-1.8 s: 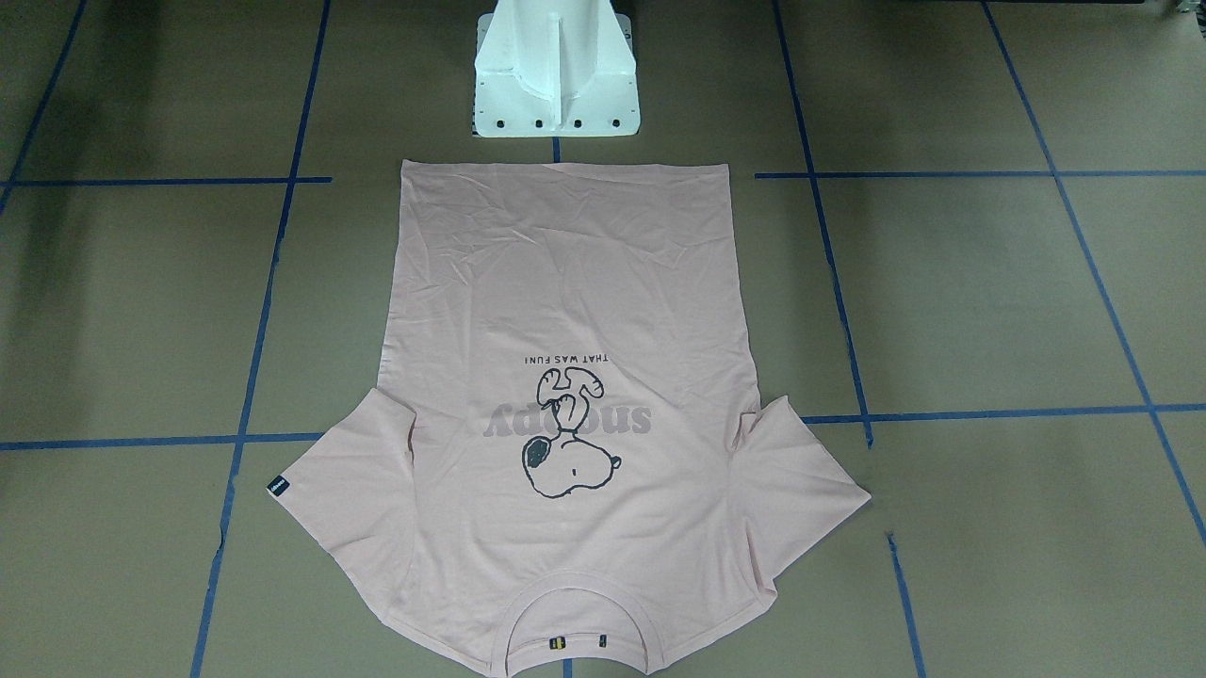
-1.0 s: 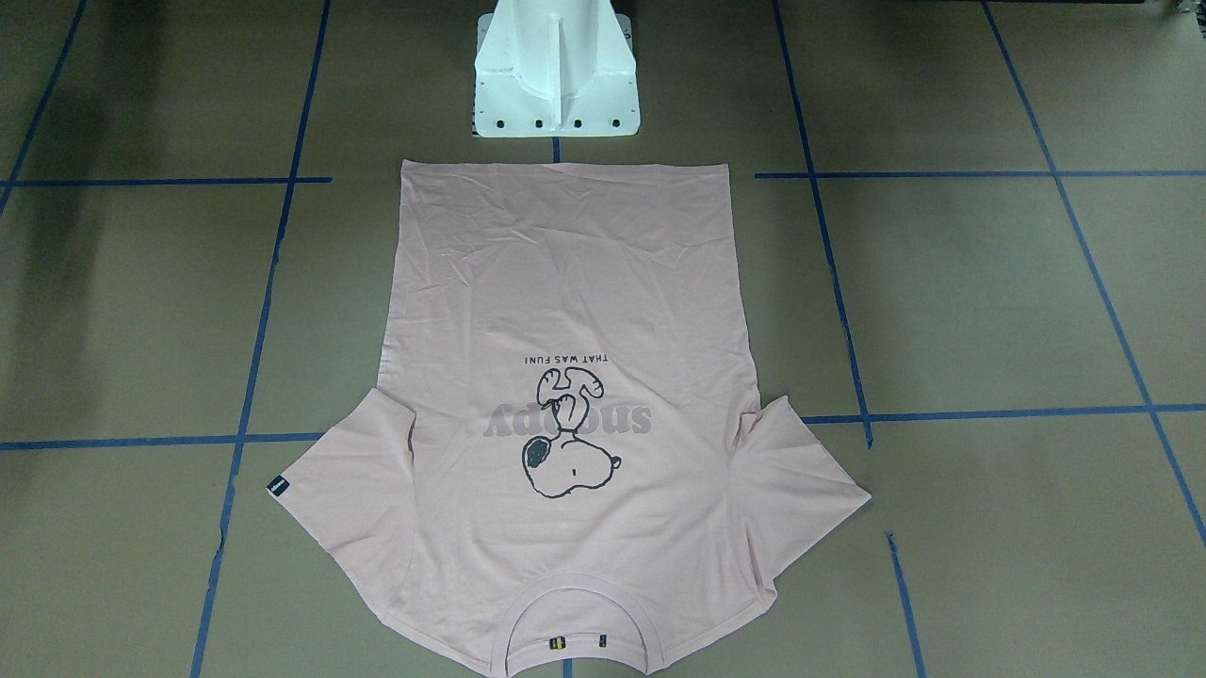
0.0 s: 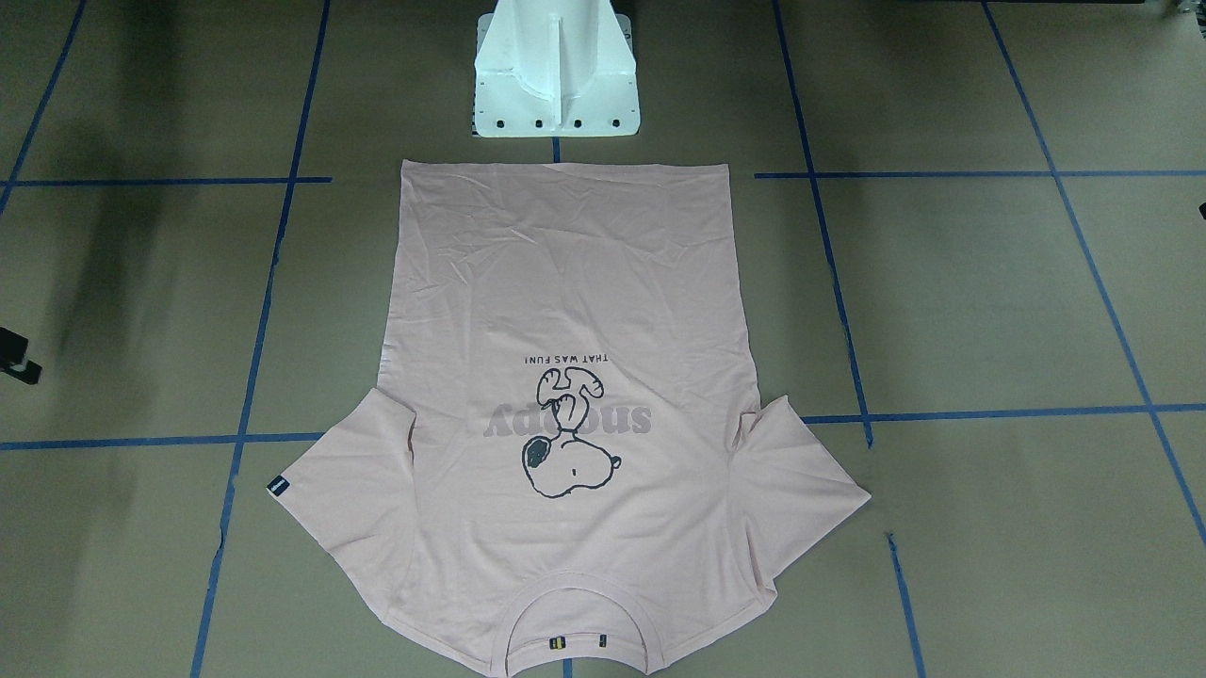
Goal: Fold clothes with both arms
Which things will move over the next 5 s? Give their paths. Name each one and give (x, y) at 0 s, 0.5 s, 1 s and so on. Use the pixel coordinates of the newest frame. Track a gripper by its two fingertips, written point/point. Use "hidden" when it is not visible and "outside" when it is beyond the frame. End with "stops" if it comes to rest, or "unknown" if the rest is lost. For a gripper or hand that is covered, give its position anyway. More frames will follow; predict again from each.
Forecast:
robot's left gripper: outside/(1204, 219) outside/(1204, 219) outside/(1203, 219) outside/(1203, 218) outside/(1204, 218) outside/(1204, 217) outside/(1203, 216) outside/(1200, 214) outside/(1194, 204) outside/(1181, 216) (1120, 337)/(1049, 316)
robot's right gripper: (57, 396)/outside (248, 468)/(176, 466) (301, 495)/(242, 486) (301, 498)/(256, 490) (291, 500)/(261, 494) (301, 502)/(292, 501) (351, 502)/(349, 502) (404, 511)/(402, 511) (445, 504)/(426, 500) (484, 490)/(412, 480) (365, 437)/(295, 432)

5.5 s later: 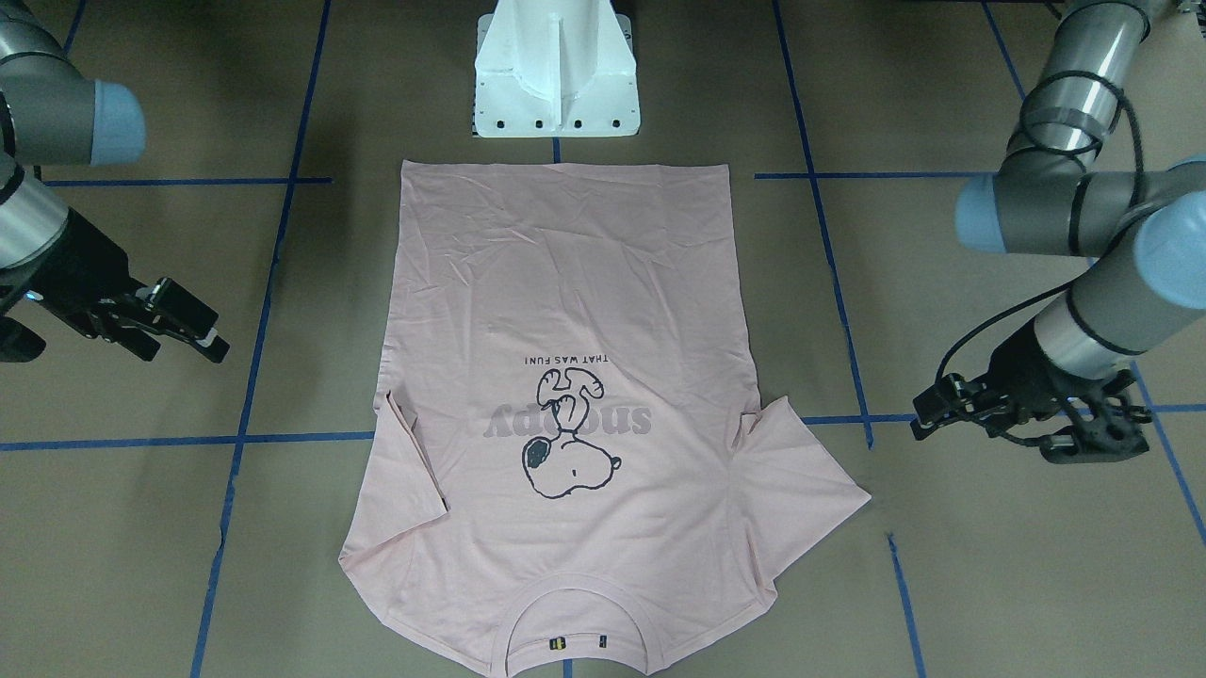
robot's left gripper: (988, 429)/(920, 429) (911, 478)/(849, 480) (895, 500)/(842, 503) (889, 503)/(844, 504) (885, 503)/(845, 505) (875, 501)/(840, 503) (851, 500)/(849, 500) (786, 477)/(785, 477) (701, 493)/(700, 493) (694, 514)/(691, 514) (685, 432)/(638, 432)
robot's right gripper: (226, 359)/(161, 359) (190, 323)/(126, 324) (182, 324)/(118, 324) (180, 326)/(116, 325) (177, 326)/(114, 325) (177, 326)/(113, 325) (175, 325)/(112, 324) (175, 326)/(111, 326) (173, 328)/(110, 326) (175, 328)/(112, 327) (217, 332)/(158, 324)

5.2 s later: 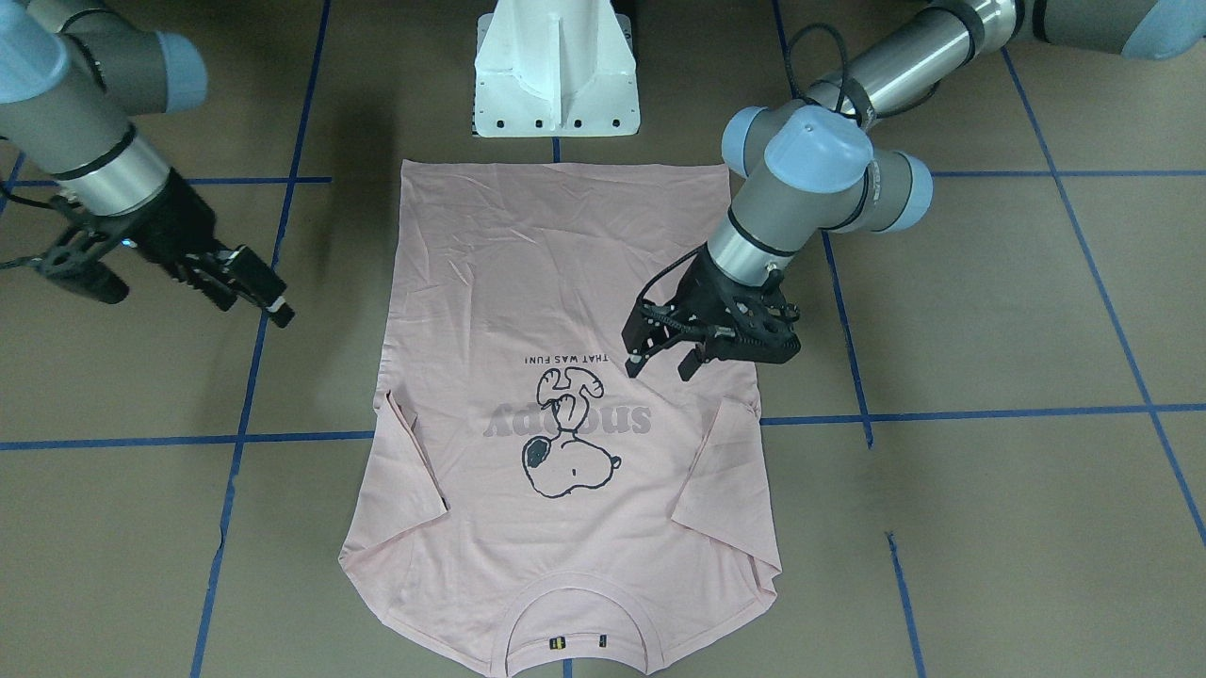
robot's left gripper: (680, 381)/(630, 377) (691, 304)/(643, 294) (696, 287)/(646, 277) (702, 285)/(646, 273) (702, 286)/(647, 276) (703, 286)/(646, 276) (705, 286)/(648, 277) (706, 286)/(648, 278) (715, 268)/(660, 266) (702, 195)/(654, 205) (732, 176)/(687, 189)
robot's right gripper: (282, 324)/(228, 310) (402, 265)/(355, 249) (432, 220)/(391, 200) (435, 200)/(402, 179) (432, 190)/(399, 169) (429, 185)/(396, 163) (428, 178)/(399, 159) (411, 175)/(404, 170) (409, 165)/(408, 165) (415, 154)/(414, 154) (415, 152)/(415, 152)

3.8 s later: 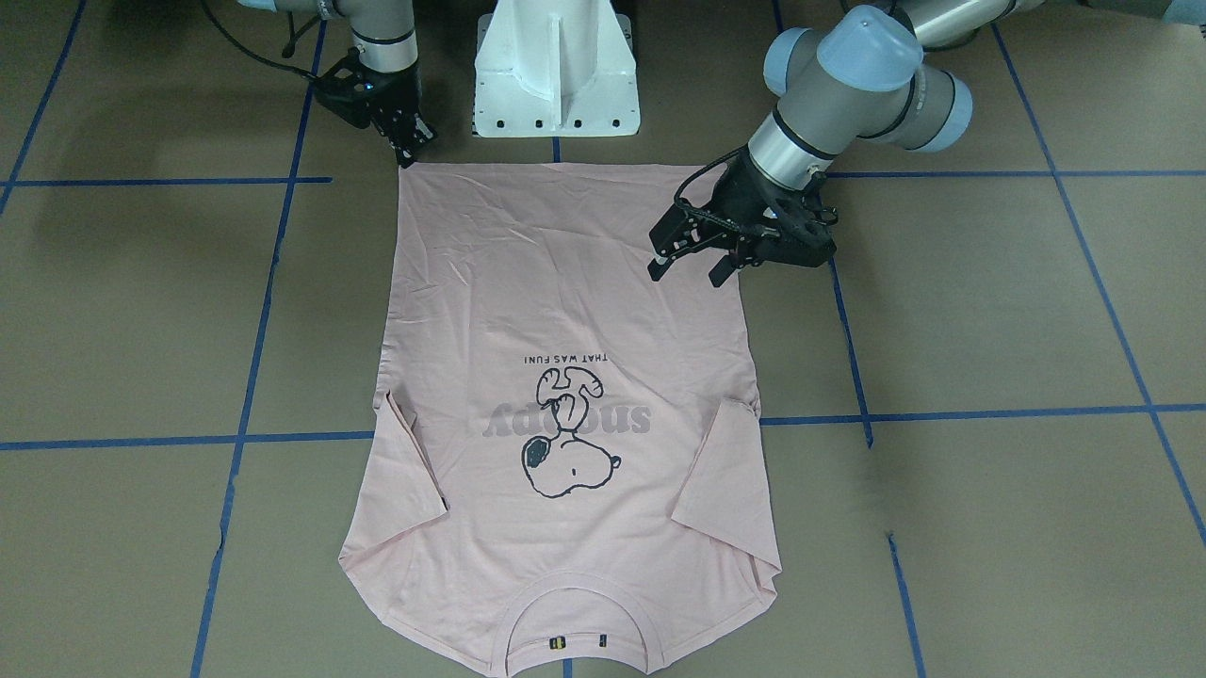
pink Snoopy T-shirt: (565, 420) (565, 419) (565, 419) (565, 418) (565, 418) (565, 418) (565, 418) (565, 418) (566, 396) (568, 382) (569, 406)
robot's left gripper: (711, 283)/(655, 277) (704, 214)/(652, 221) (722, 180)/(677, 191) (744, 172)/(700, 186) (749, 173)/(708, 187) (743, 172)/(709, 183) (737, 170)/(710, 179) (721, 172)/(718, 173) (703, 145)/(702, 146) (693, 107)/(693, 107) (684, 184)/(684, 184)
robot's right gripper: (406, 169)/(406, 169) (413, 158)/(412, 157) (415, 152)/(415, 152) (416, 152)/(415, 151) (416, 152)/(415, 151) (416, 152)/(415, 151) (415, 152)/(414, 152) (414, 153)/(413, 152) (413, 147)/(412, 147) (403, 134)/(402, 133) (415, 211)/(414, 211)

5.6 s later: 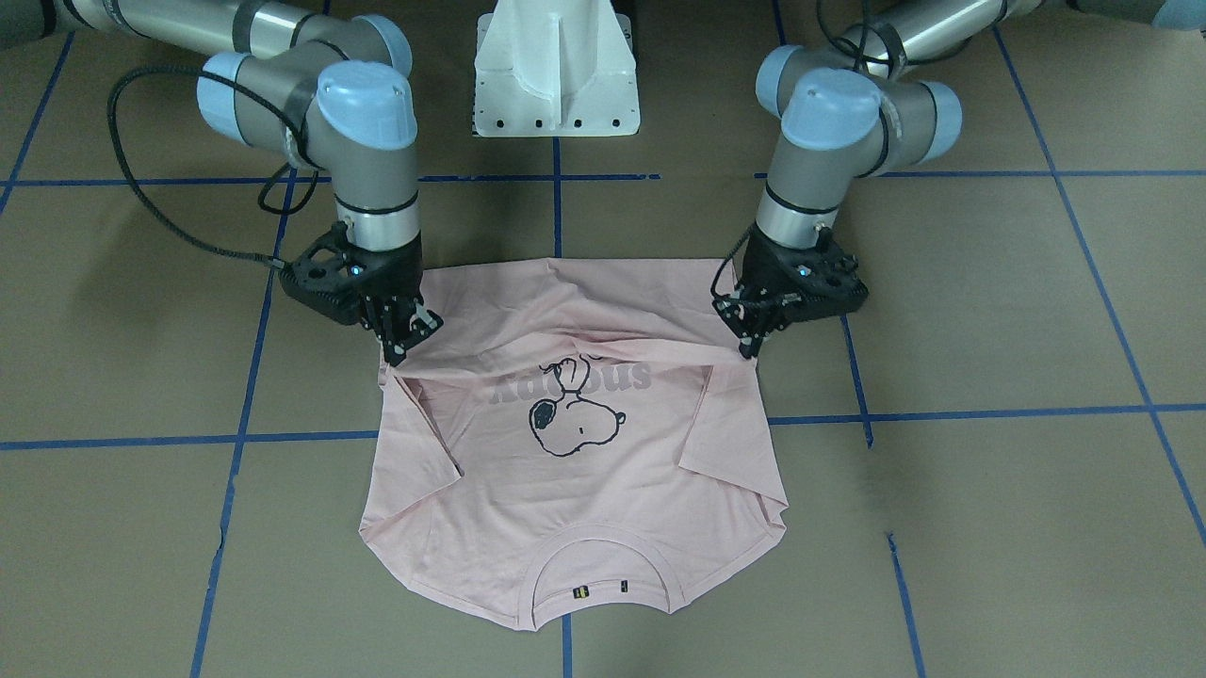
pink Snoopy T-shirt: (571, 435) (573, 446) (575, 458) (577, 469) stops
robot's left gripper: (758, 374)/(757, 375) (798, 463)/(798, 464) (788, 485)/(787, 485) (800, 496)/(799, 497) (813, 507)/(812, 508) (814, 511)/(810, 512) (824, 507)/(794, 515) (810, 501)/(776, 507) stops
robot's right gripper: (396, 381)/(395, 380) (380, 476)/(379, 475) (365, 503)/(364, 502) (370, 517)/(369, 516) (366, 533)/(365, 532) (370, 537)/(369, 536) (408, 530)/(375, 509) (376, 425)/(338, 405) (377, 379)/(339, 357) (394, 365)/(358, 342) (400, 361)/(365, 339)

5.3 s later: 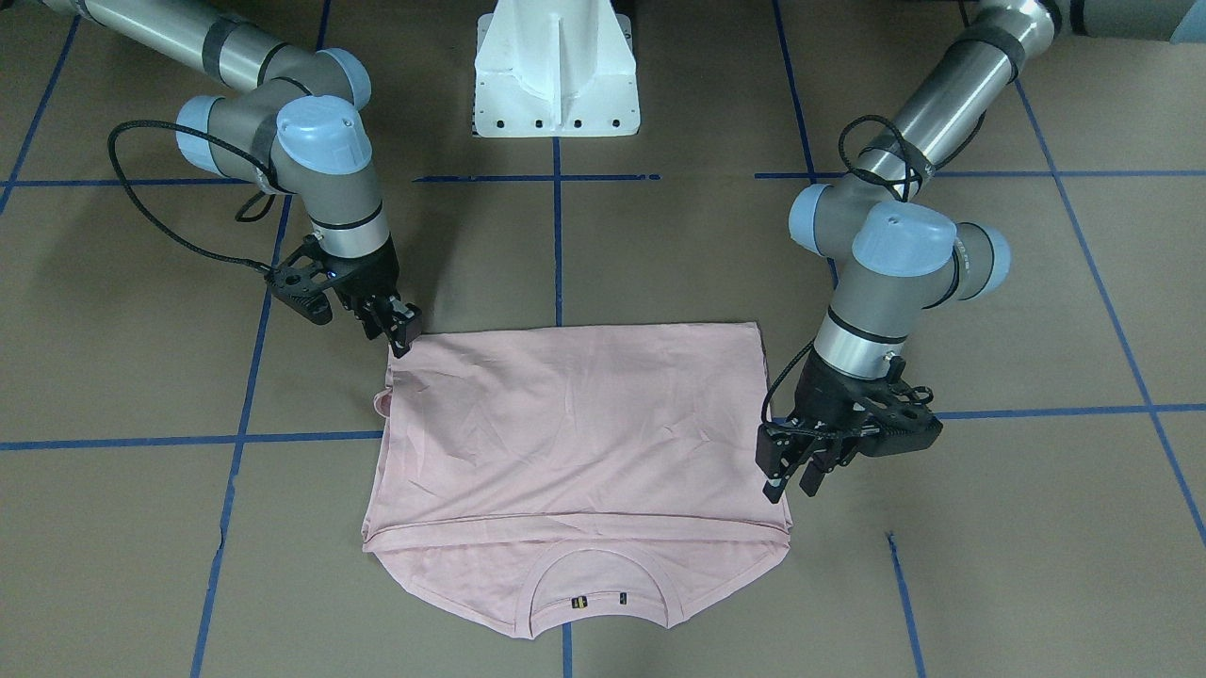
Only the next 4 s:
pink Snoopy T-shirt: (579, 473) (566, 459) (554, 445) (537, 426) (506, 389) (484, 362) (477, 354) (469, 330) (459, 285)
robot's left gripper: (804, 495)/(770, 501) (803, 494)/(769, 500) (794, 438)/(761, 439) (791, 399)/(758, 397) (786, 394)/(754, 392) (781, 392)/(748, 389) (775, 382)/(743, 379) (773, 364)/(739, 362) (759, 315)/(702, 310)
robot's right gripper: (403, 358)/(374, 339) (398, 346)/(398, 346) (393, 324)/(392, 324) (357, 271)/(357, 271) (342, 216)/(341, 215) (334, 193)/(334, 193) (333, 186)/(333, 185) (349, 154)/(348, 154) (371, 100)/(371, 99)

